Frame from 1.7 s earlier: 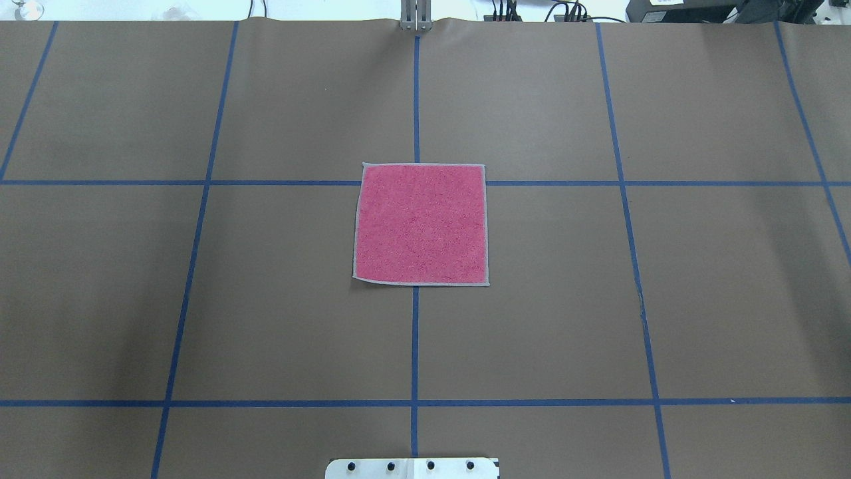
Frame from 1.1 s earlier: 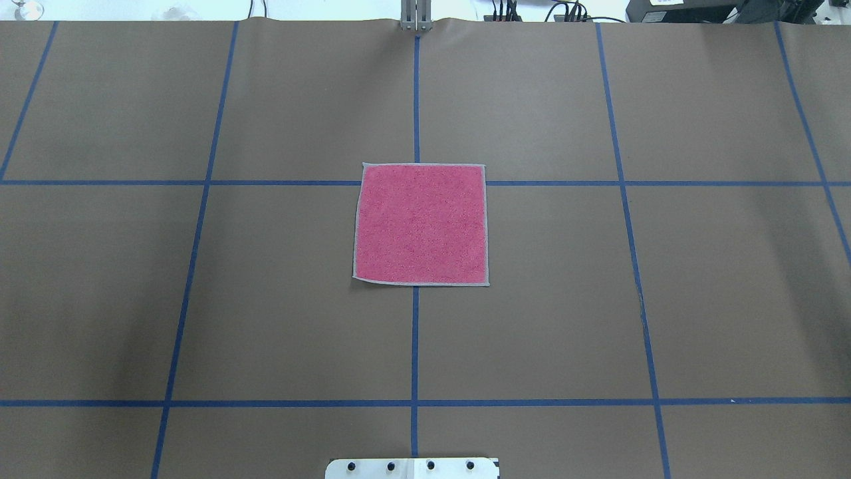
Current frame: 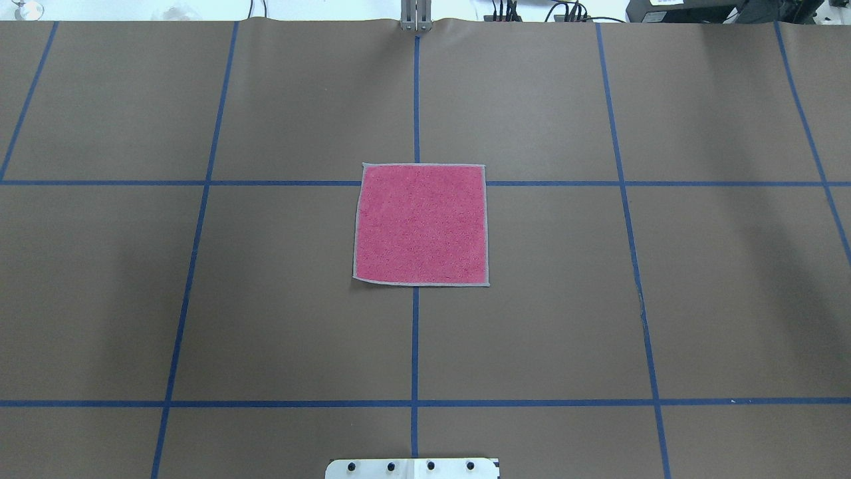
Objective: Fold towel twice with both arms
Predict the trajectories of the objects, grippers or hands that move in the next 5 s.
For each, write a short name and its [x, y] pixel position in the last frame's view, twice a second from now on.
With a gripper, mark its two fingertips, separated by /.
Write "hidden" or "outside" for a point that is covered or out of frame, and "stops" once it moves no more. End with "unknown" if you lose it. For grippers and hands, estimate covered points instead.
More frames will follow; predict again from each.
robot's left gripper: outside [19, 94]/[73, 99] [169, 157]/[220, 148] [283, 223]/[330, 201] [333, 266]/[377, 243] [340, 274]/[382, 253] [343, 278]/[382, 259] [353, 281]/[384, 266] [367, 278]/[380, 272] [379, 271]/[380, 271] [393, 246]/[394, 246]
robot's right gripper: outside [775, 82]/[825, 80] [719, 107]/[765, 106] [674, 118]/[719, 119] [656, 118]/[702, 123] [648, 119]/[694, 124] [646, 119]/[692, 123] [646, 119]/[692, 123] [647, 119]/[693, 124] [646, 119]/[692, 124] [626, 129]/[672, 136]

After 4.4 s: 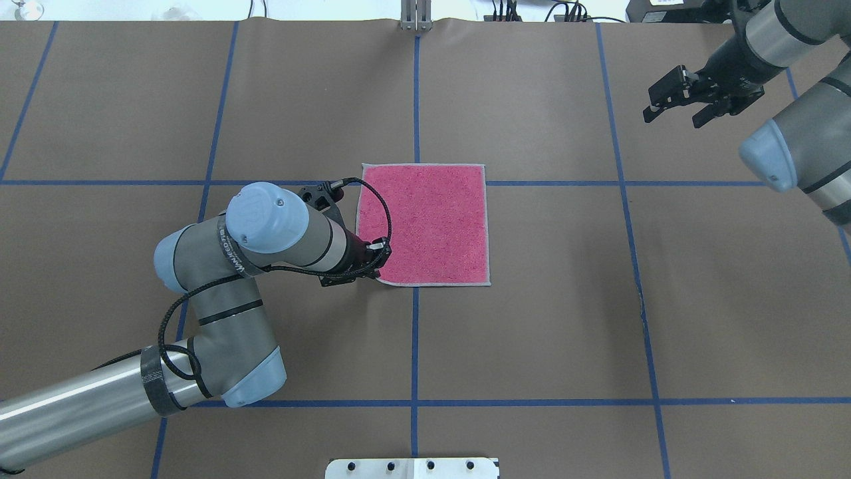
robot's left gripper: [377, 273]/[378, 273] [394, 250]/[394, 250] [384, 228]/[384, 228] stops
robot's right gripper: [647, 119]/[693, 123] [630, 128]/[676, 133] [601, 144]/[648, 151] [562, 168]/[610, 178] [508, 201]/[554, 215] [488, 212]/[528, 241] [480, 234]/[517, 268] [466, 246]/[500, 280] [464, 253]/[491, 284] [467, 253]/[488, 278] [473, 261]/[479, 269]

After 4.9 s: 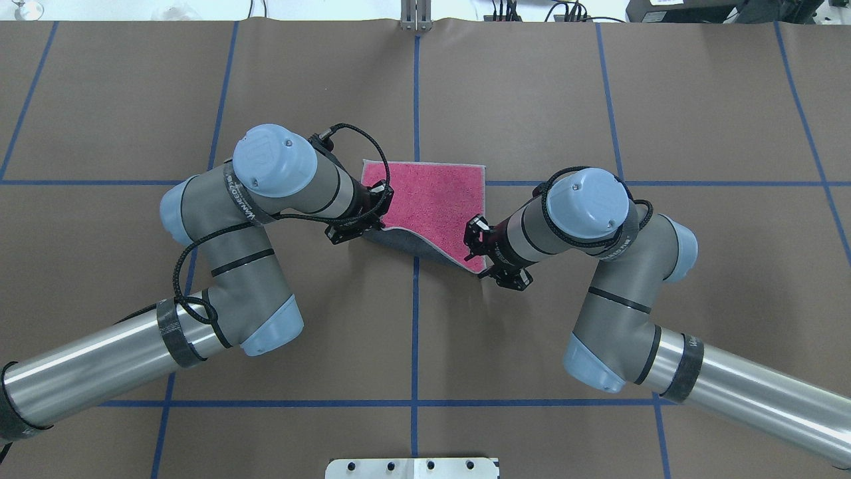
pink and grey towel: [427, 213] [426, 211] [425, 209] [422, 205] [418, 198] [418, 193] [417, 188] stops
robot's left gripper: [380, 225]/[381, 225] [380, 224]/[381, 224] [383, 227]/[384, 227] [379, 217]/[379, 217] [370, 199]/[370, 199] [368, 180]/[368, 180] [372, 162]/[372, 162] [374, 152]/[374, 151] [370, 152]/[370, 152] [369, 153]/[370, 153] [367, 159]/[380, 146]
robot's right gripper: [470, 257]/[482, 273] [476, 264]/[476, 264] [473, 259]/[473, 259] [479, 233]/[479, 233] [465, 212]/[465, 212] [475, 198]/[475, 198] [481, 185]/[481, 186] [476, 174]/[476, 174] [477, 171]/[477, 171] [476, 170]/[476, 170] [470, 165]/[474, 171]

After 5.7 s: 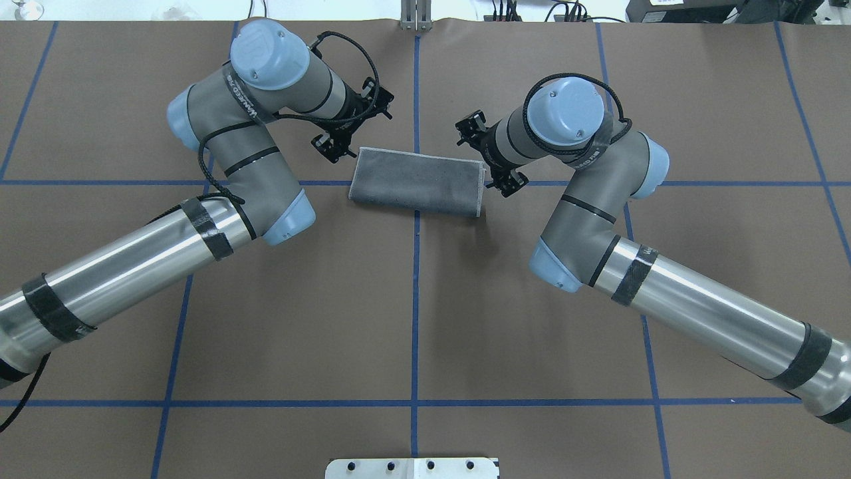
pink and grey towel: [416, 182] [416, 182] [416, 182] [416, 182] [416, 182] [416, 182] [416, 182] [428, 198] [431, 234] [416, 272] [407, 287]
robot's left gripper: [354, 153]/[387, 118] [312, 120]/[348, 86] [249, 113]/[287, 80] [244, 115]/[282, 83] stops
robot's right gripper: [464, 144]/[491, 182] [467, 157]/[501, 188] [463, 181]/[501, 208] [459, 199]/[494, 221] [466, 199]/[489, 214] [472, 200]/[484, 208] [477, 203]/[477, 203] [480, 217]/[480, 217] [461, 271]/[462, 271] [399, 316]/[399, 316] [381, 312]/[390, 317]

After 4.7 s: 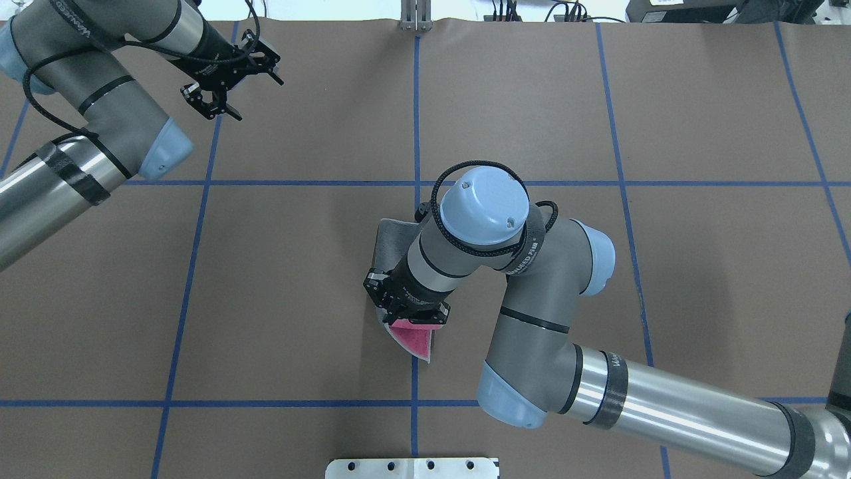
robot's left gripper: [242, 117]/[280, 85] [244, 118]/[282, 86] [287, 141]/[323, 104] [379, 233]/[414, 194] [384, 280]/[421, 247] [382, 284]/[419, 253] [378, 282]/[416, 253] [374, 274]/[412, 245] [368, 262]/[407, 233] [352, 277]/[392, 247] [354, 315]/[395, 287]
robot's right gripper: [389, 318]/[390, 318] [372, 290]/[398, 304] [437, 178]/[485, 211] [534, 126]/[580, 151] [544, 125]/[590, 147] stops

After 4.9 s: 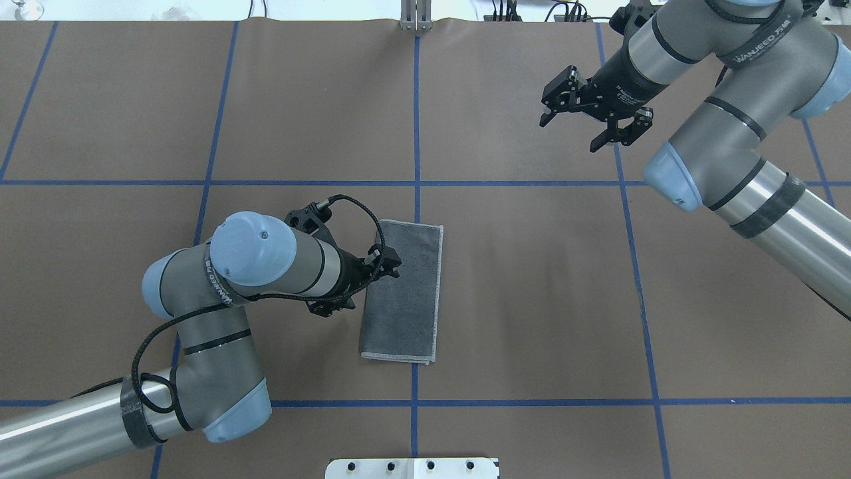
robot's left gripper: [355, 303]/[395, 275] [348, 336]/[390, 309] [354, 347]/[393, 322] [358, 347]/[393, 325] [356, 349]/[392, 327] [358, 349]/[391, 329] [364, 356]/[392, 338] [375, 352]/[388, 344] [385, 347]/[386, 347] [397, 342]/[398, 342] [407, 308]/[408, 307]

